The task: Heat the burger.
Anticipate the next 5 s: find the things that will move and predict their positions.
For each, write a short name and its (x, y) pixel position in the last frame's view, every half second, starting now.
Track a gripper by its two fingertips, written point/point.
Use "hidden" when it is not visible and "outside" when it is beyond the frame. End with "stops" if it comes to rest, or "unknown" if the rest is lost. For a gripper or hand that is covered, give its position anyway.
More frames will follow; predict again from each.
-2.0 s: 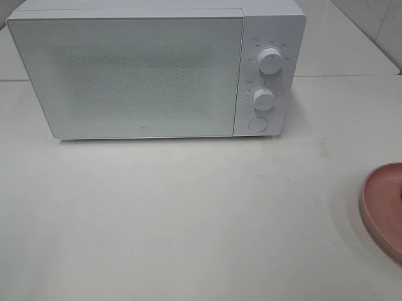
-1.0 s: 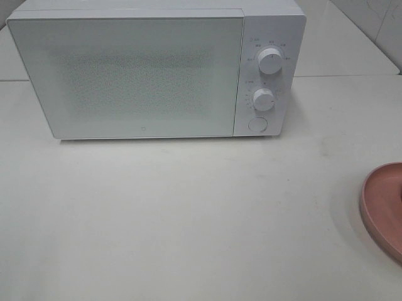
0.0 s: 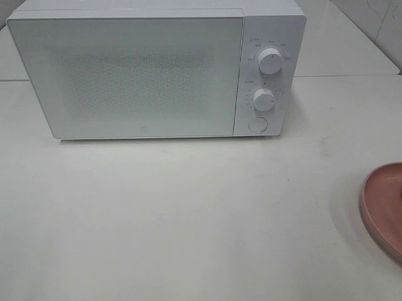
black robot gripper: outside outside outside (359, 103)/(396, 104) (313, 124)/(378, 124) (290, 126)/(358, 126) (267, 129)/(336, 129) (250, 130)/(319, 132) (251, 124)/(313, 135) (270, 121)/(301, 150) (286, 137)/(286, 148)

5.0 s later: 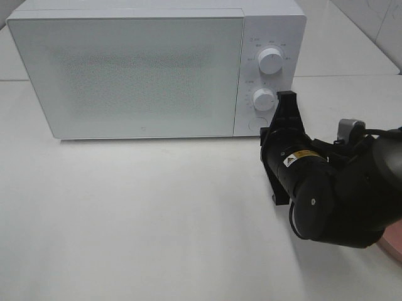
white microwave door: (134, 77) (134, 77) (134, 77) (134, 77) (134, 77) (134, 79) (111, 108) (88, 138) stops
black robot gripper: (286, 137)/(286, 148) (273, 145)/(273, 150) (268, 133)/(268, 138) (263, 126)/(263, 131) (259, 124)/(259, 128) (257, 122)/(257, 126) (257, 122)/(257, 126) (257, 122)/(257, 126) (260, 120)/(260, 124) (264, 127)/(265, 132) (253, 164)/(260, 166)

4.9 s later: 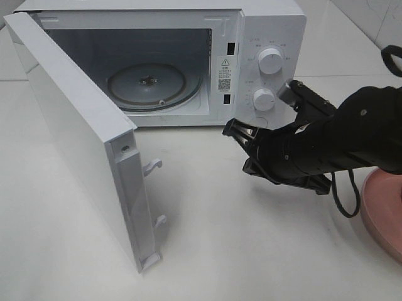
pink plate: (401, 214) (401, 214) (401, 214) (401, 214) (401, 214) (401, 214) (401, 214) (401, 214) (401, 214) (401, 212) (401, 204)
black robot gripper: (249, 154)/(254, 158) (270, 206)/(280, 200) (321, 221)/(339, 210) (359, 224)/(388, 212) (344, 224)/(381, 212) (346, 224)/(388, 212) (345, 234)/(395, 222) (364, 233)/(384, 227) (366, 231)/(379, 225) (374, 235)/(383, 227) (387, 230)/(393, 223)

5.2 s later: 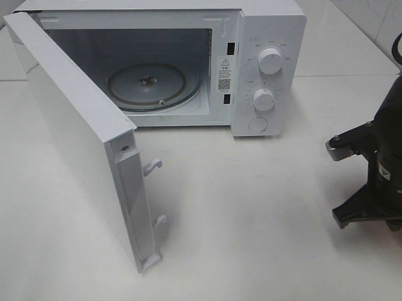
pink plate: (401, 201) hidden (401, 179) (396, 181) (376, 180) (342, 172) (313, 168) (285, 165) (272, 161) (259, 157) (246, 153)
burger with lettuce: hidden hidden hidden hidden (374, 146) (337, 139) (300, 135) (265, 134) (251, 132) (237, 130) (223, 129)
black robot gripper: (392, 228)/(398, 221) (398, 222)/(401, 214) (395, 220)/(398, 211) (387, 218)/(390, 205) (382, 200)/(384, 184) (369, 172)/(372, 156) (340, 167)/(342, 150) (315, 163)/(315, 147) (303, 154)/(303, 138) (292, 145)/(291, 130) (281, 136)/(279, 122)

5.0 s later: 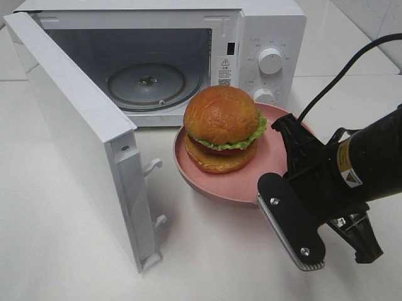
pink plate: (246, 153) (232, 155) (232, 154) (225, 152) (221, 146) (208, 139) (189, 128) (171, 117) (160, 105) (148, 94) (148, 88)
burger with lettuce: (223, 129) (212, 133) (211, 132) (205, 130) (201, 124) (188, 117) (170, 107) (152, 96) (143, 83) (134, 70) (134, 67)
black robot gripper: (281, 136)/(279, 122) (277, 136)/(275, 122) (278, 134)/(276, 120) (272, 131)/(271, 117) (266, 126)/(265, 112) (249, 118)/(247, 105) (225, 104)/(223, 92) (200, 90)/(199, 78) (189, 80)/(188, 68) (177, 69)/(176, 58) (172, 63)/(171, 52)

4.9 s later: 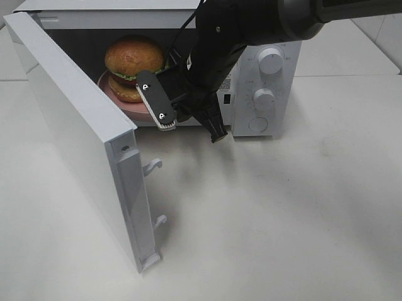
pink plate: (150, 89) (141, 82) (136, 77) (139, 78) (142, 80) stops
burger with lettuce: (135, 68) (129, 63) (124, 59) (127, 60) (129, 61) stops
black robot gripper: (174, 65)/(173, 53) (163, 59)/(163, 48) (155, 55)/(155, 43) (160, 68)/(159, 43) (164, 81)/(163, 43) (174, 95)/(172, 46) (190, 110)/(190, 53) (210, 153)/(212, 64) (227, 164)/(251, 65) (273, 185)/(307, 100) (318, 206)/(363, 134)

